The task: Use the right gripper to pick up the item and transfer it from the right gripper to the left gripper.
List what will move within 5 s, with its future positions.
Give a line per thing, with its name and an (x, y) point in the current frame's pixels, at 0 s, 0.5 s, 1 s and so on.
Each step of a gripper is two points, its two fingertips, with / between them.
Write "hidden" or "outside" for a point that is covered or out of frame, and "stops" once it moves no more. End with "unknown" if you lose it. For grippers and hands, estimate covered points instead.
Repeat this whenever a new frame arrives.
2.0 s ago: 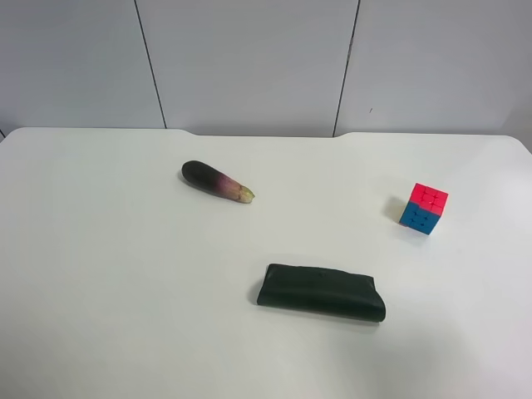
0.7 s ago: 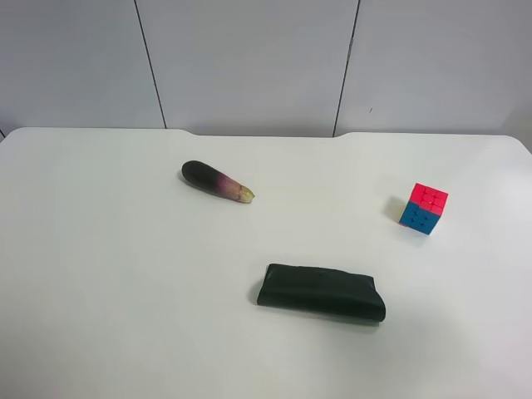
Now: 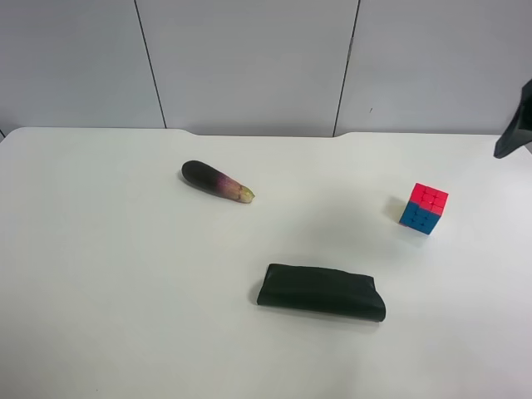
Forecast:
Rubik's cube: (424, 209) (424, 209) (424, 209) (424, 209) (424, 209) (424, 209) (425, 209) (427, 208) (414, 182) (400, 155) (347, 164)
right gripper: (496, 156)/(530, 196) (438, 163)/(518, 202) (413, 175)/(488, 205) (412, 188)/(484, 213) (405, 196)/(473, 218) (399, 204)/(465, 224) (406, 205)/(455, 221) (408, 204)/(448, 216) (397, 182)/(433, 185) (385, 159)/(419, 152) (337, 172)/(362, 156)

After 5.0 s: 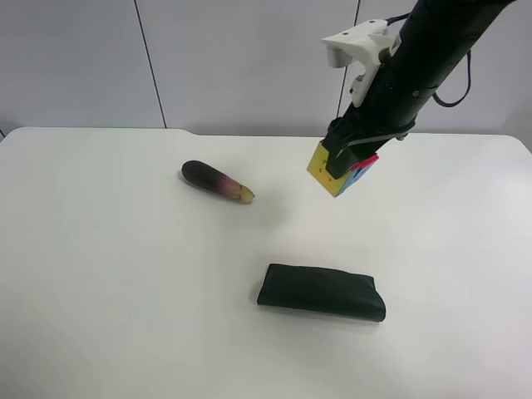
Rubik's cube: (342, 165) (253, 205) (199, 230) (179, 231) (159, 231) (139, 229) (121, 219) (104, 210) (89, 206) (83, 207) (93, 206)
left gripper: outside outside outside outside outside (127, 179)/(80, 241) (132, 174)/(82, 239) (136, 170)/(85, 238) (130, 167)/(85, 243) (124, 170)/(83, 250) (121, 181)/(76, 234)
right gripper: (332, 174)/(357, 158) (255, 218)/(262, 187) (204, 254)/(212, 204) (184, 255)/(196, 204) (165, 257)/(180, 203) (146, 256)/(164, 200) (128, 246)/(148, 190) (111, 236)/(133, 181) (99, 232)/(120, 176) (92, 233)/(114, 176) (94, 237)/(115, 172)

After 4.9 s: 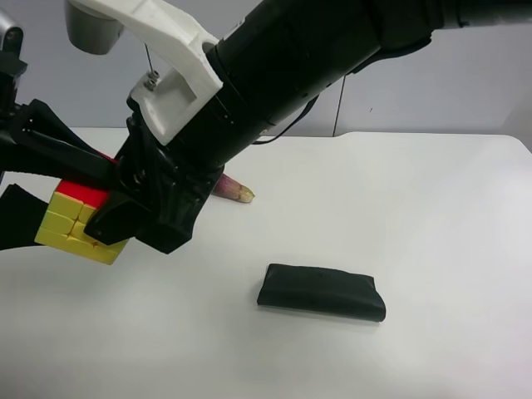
Rubik's cube: (93, 206) (93, 208) (93, 208) (94, 208) (94, 208) (94, 208) (94, 208) (94, 208) (91, 211) (91, 212) (80, 205)
left gripper: (121, 181)/(76, 234) (121, 183)/(76, 235) (122, 183)/(76, 235) (122, 184)/(76, 235) (122, 184)/(76, 235) (122, 184)/(76, 235) (122, 185)/(76, 235) (122, 185)/(76, 235) (120, 190)/(75, 237) (119, 191)/(74, 237) (108, 192)/(59, 223)
right gripper: (94, 237)/(116, 172) (95, 239)/(117, 172) (144, 244)/(167, 156) (192, 248)/(217, 140) (328, 273)/(343, 146) (510, 342)/(500, 202) outside outside outside outside outside

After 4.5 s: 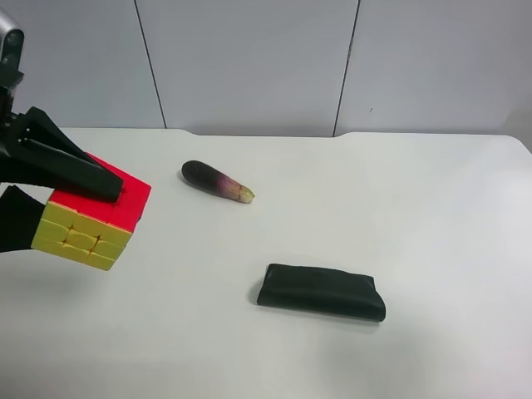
Rubik's cube: (91, 212) (80, 205) (69, 198) (64, 195) (86, 213) (95, 218) (99, 220) stops
left gripper: (120, 191)/(75, 238) (108, 192)/(59, 223) (97, 192)/(44, 209) (92, 195)/(36, 201) (109, 212)/(58, 216) (118, 213)/(64, 218) (125, 208)/(65, 217) (92, 171)/(19, 178) outside outside outside

